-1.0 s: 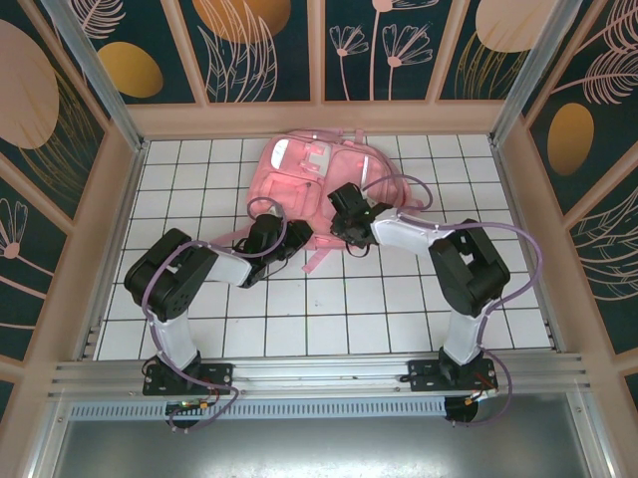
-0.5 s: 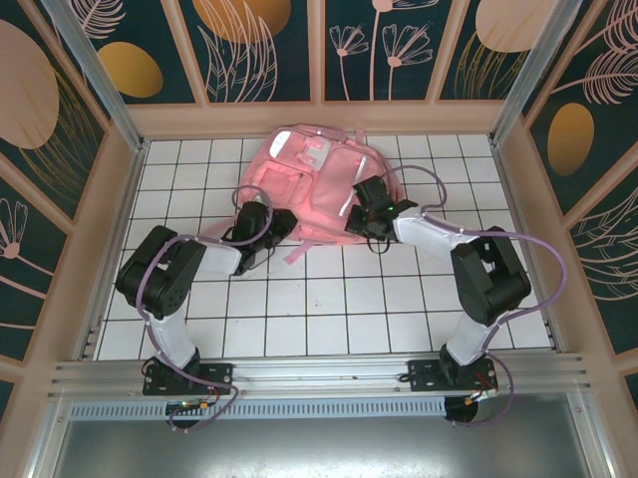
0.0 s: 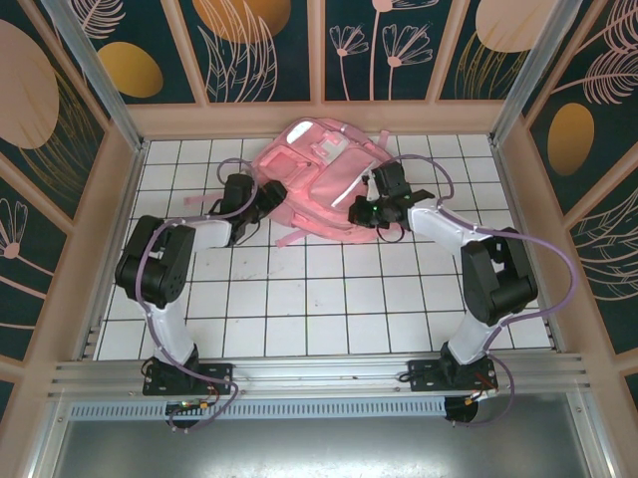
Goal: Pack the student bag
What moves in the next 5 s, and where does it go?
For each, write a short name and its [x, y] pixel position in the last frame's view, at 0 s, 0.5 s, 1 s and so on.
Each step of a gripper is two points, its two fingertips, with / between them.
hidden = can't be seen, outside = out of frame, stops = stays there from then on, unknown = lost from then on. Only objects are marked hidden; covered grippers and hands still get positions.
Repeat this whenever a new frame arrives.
pink backpack: [324, 182] [305, 186] [307, 190] [312, 193] [323, 194] [322, 197] [322, 198] [324, 194] [329, 187] stops
robot's left gripper: [267, 203]/[282, 190] [259, 209]/[272, 191] [280, 213]/[280, 212] [278, 214]/[279, 214] [274, 205]/[275, 205] [259, 186]/[280, 173] [251, 239]/[270, 218] [271, 228]/[272, 227] [266, 217]/[272, 211] [186, 201]/[218, 183] [156, 234]/[189, 219]
robot's right gripper: [351, 217]/[351, 217] [297, 215]/[297, 215] [296, 231]/[297, 231] [362, 212]/[362, 212] [351, 223]/[351, 223] [301, 239]/[301, 239] [292, 230]/[293, 230] [309, 241]/[309, 241] [345, 208]/[351, 205] [421, 195]/[450, 200] [433, 216]/[467, 224]

